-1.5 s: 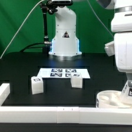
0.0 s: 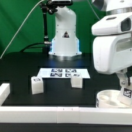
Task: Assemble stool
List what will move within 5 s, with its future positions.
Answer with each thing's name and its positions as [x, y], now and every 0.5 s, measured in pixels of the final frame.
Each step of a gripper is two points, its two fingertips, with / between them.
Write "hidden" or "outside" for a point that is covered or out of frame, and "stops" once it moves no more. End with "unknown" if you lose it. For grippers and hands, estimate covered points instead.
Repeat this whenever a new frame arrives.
white stool leg: [128, 93] [127, 93] [128, 93] [127, 92] [125, 91] [127, 91] [127, 91] [126, 91] [127, 91] stops
gripper: [127, 85]/outside [125, 84]/outside [122, 83]/outside [123, 81]/outside [124, 81]/outside [129, 81]/outside [131, 80]/outside [131, 76]/outside [127, 77]/outside [121, 76]/outside [119, 78]/outside

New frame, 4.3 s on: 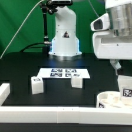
gripper: [123, 75]/outside [120, 77]/outside [112, 80]/outside [111, 81]/[131, 75] [126, 81]/outside [129, 81]/[128, 73] outside/[130, 77] outside/[127, 80] outside/[127, 82] outside/[128, 83] [127, 86]/[129, 82]

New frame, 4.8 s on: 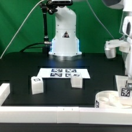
white stool leg: [125, 91] [124, 89] [124, 90] [124, 90] [125, 91] [126, 92] [128, 93] [130, 94] stops
round white stool seat: [115, 103] [115, 100] [114, 100] [114, 101] [115, 101] [116, 102] [116, 103] stops
gripper: [130, 88]/[128, 83] [125, 86]/[131, 82] [122, 85]/[131, 83] [118, 85]/outside [120, 84]/outside [121, 84]/outside [126, 85]/outside [130, 84]/outside [131, 74]/outside [126, 77]/outside [124, 81]/outside

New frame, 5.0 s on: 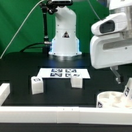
white stool leg: [130, 94] [130, 94] [130, 94] [130, 94] [130, 94] [131, 94] [130, 95] [127, 95] [125, 96] [121, 96] [118, 96]
gripper: [124, 81]/outside [127, 83]/outside [131, 85]/outside outside outside/[129, 82] outside/[130, 84] [128, 88]/[131, 84] [124, 87]/outside [118, 87]/[131, 85] [113, 87]/[128, 86] [106, 85]/outside

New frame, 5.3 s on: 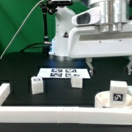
gripper: [96, 74]/[123, 74] [94, 74]/[120, 73] [83, 76]/[108, 76] [77, 80]/[100, 80] [66, 83]/[86, 84] [65, 82]/[86, 83] [66, 79]/[85, 81] [67, 81]/[87, 81] [68, 82]/[88, 81] [70, 81]/[89, 81] [68, 83]/[87, 84]

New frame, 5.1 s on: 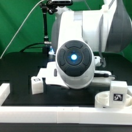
white stool leg: hidden hidden hidden [87, 72] [91, 65] [91, 71] [98, 66] [107, 67] [117, 65] [126, 67] [129, 71]
gripper: [71, 83]/[86, 84] [74, 83]/[83, 84] [81, 73]/[91, 73] [81, 78]/[91, 78] [86, 66]/[97, 65] [85, 68]/[96, 68] [93, 58]/[105, 57] [103, 57]/[115, 56] [112, 56]/[124, 55] [126, 56]/outside [129, 61]/outside

